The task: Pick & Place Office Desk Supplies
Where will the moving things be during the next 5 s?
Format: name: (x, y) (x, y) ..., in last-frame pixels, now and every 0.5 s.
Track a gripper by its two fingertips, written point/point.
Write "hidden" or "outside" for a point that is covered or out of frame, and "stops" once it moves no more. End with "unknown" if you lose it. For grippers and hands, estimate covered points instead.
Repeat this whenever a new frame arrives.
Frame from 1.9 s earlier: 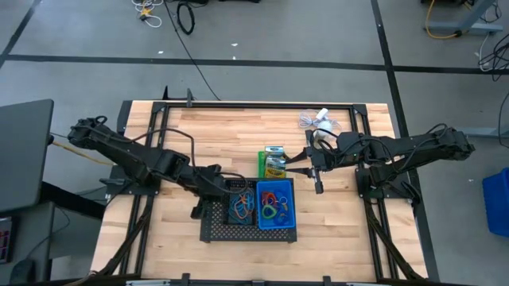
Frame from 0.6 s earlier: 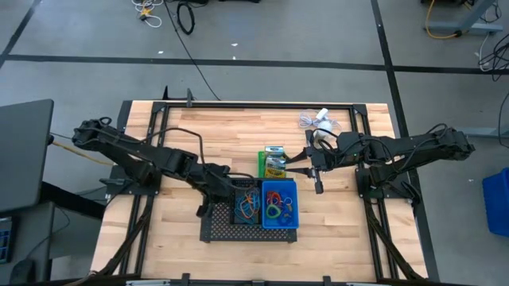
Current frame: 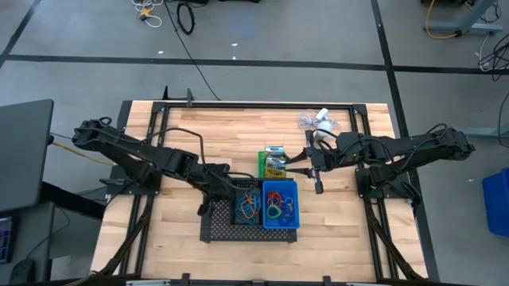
robot's left gripper: (231, 200)/(231, 200) (230, 168)/(230, 168) (226, 161)/(226, 161) (239, 164)/(239, 164) (239, 176)/(239, 176) (235, 181)/(235, 181) (232, 193)/(232, 193) (233, 200)/(233, 200) (231, 209)/(231, 209) (233, 217)/(233, 217) (233, 204)/(233, 204)
robot's right gripper: (285, 170)/(284, 164) (284, 168)/(283, 162) (279, 161)/(278, 155) stops

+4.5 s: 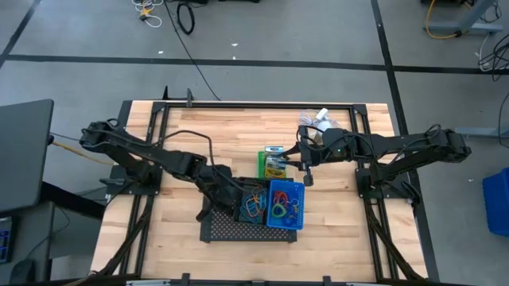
blue plastic basket: (285, 204) (286, 204) (286, 204) (286, 204) (286, 204) (286, 204) (286, 204) (286, 204) (286, 204) (287, 198) (291, 192)
robot's left gripper: (233, 217)/(233, 217) (233, 204)/(233, 204) (218, 155)/(218, 156) (199, 128)/(202, 137) (184, 113)/(189, 127) (193, 121)/(197, 134) (214, 133)/(216, 146) (228, 141)/(229, 154) (234, 148)/(234, 158) (229, 141)/(229, 151) (226, 139)/(227, 149)
robot's right gripper: (279, 162)/(278, 156) (280, 162)/(279, 156) (276, 154)/(275, 149) (275, 135)/(274, 128) (272, 138)/(271, 130) (265, 131)/(264, 123) (257, 145)/(253, 136) (275, 162)/(274, 152) (285, 179)/(285, 169) (297, 182)/(298, 175) (301, 182)/(302, 176)

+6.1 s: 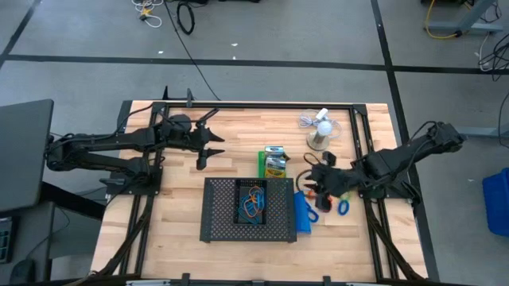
blue plastic basket: (302, 212) (302, 212) (301, 212) (301, 215) (301, 218) (300, 218) (302, 220) (309, 222) (316, 218) (322, 220) (319, 227)
robot's left gripper: (225, 141)/(225, 151) (212, 141)/(212, 151) (206, 139)/(207, 149) stops
robot's right gripper: (304, 185)/(305, 179) (311, 212)/(312, 206) (303, 211)/(304, 206) (302, 211)/(304, 207) (308, 220)/(310, 216) (302, 217)/(304, 213) (302, 218)/(303, 217) (308, 218)/(308, 218) (315, 218)/(316, 218) (326, 223)/(326, 223) (316, 242)/(316, 241)

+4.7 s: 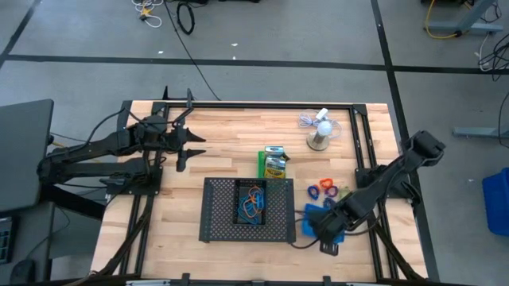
robot's right gripper: (321, 235)/(321, 235) (312, 243)/(312, 240) (310, 244)/(310, 239) (304, 234)/(306, 223) (320, 196)/(322, 186) (325, 189)/(327, 180) (323, 189)/(324, 181) (324, 191)/(325, 184) (325, 190)/(325, 189) (323, 192)/(323, 191) (319, 216)/(319, 215)

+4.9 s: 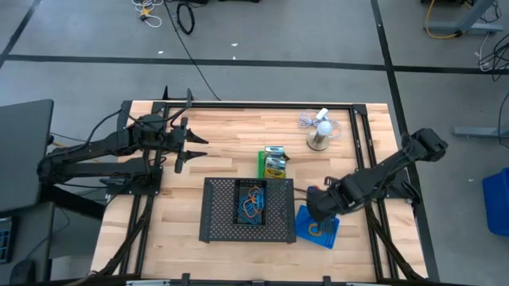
robot's right gripper: (321, 210)/(321, 209) (317, 225)/(317, 225) (314, 230)/(316, 222) (314, 211)/(318, 201) (317, 193)/(321, 185) (323, 192)/(327, 184) (326, 195)/(332, 188) (329, 200)/(334, 192) (330, 196)/(330, 196) (331, 192)/(331, 192) (326, 214)/(326, 214)

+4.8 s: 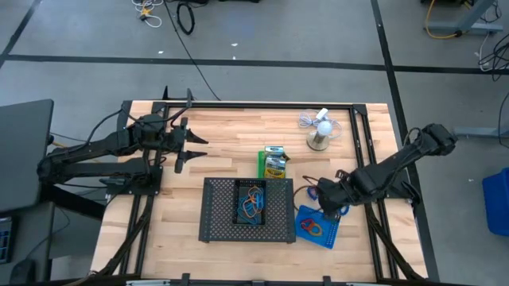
robot's right gripper: (327, 201)/(327, 201) (324, 228)/(324, 228) (317, 230)/(319, 221) (329, 206)/(334, 197) (338, 203)/(343, 196) (340, 199)/(346, 193) (335, 196)/(341, 191) (334, 193)/(335, 193) (328, 199)/(329, 198) (322, 223)/(322, 222) (321, 227)/(323, 223)

